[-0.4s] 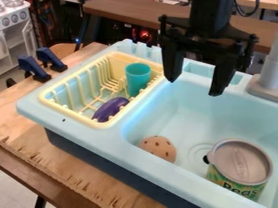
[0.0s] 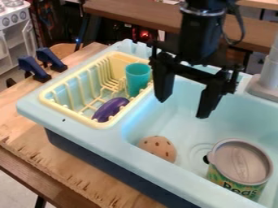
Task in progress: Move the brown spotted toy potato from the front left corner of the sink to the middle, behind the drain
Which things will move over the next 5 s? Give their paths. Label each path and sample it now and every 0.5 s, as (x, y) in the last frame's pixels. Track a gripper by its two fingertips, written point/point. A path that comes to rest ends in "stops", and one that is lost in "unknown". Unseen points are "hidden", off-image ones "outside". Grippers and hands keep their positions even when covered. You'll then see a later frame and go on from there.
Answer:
brown spotted toy potato: (157, 153) (157, 153) (157, 153) (157, 153) (157, 153) (158, 152) (168, 140) (191, 108) (195, 117) (200, 119) (202, 123)
black robot gripper: (162, 102)/(202, 117) (152, 112)/(189, 131) (142, 122)/(176, 144) (133, 132)/(164, 157) (134, 140)/(165, 164) (140, 146)/(170, 167) (149, 136)/(177, 153) (172, 105)/(198, 120) (178, 115)/(202, 126) (184, 117)/(206, 127) (185, 120)/(210, 131)

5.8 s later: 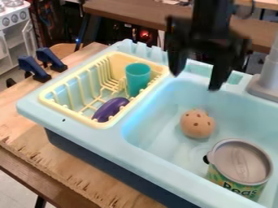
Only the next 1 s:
black robot gripper: (175, 76)/(213, 90) (172, 63)/(212, 77) (170, 56)/(212, 69)

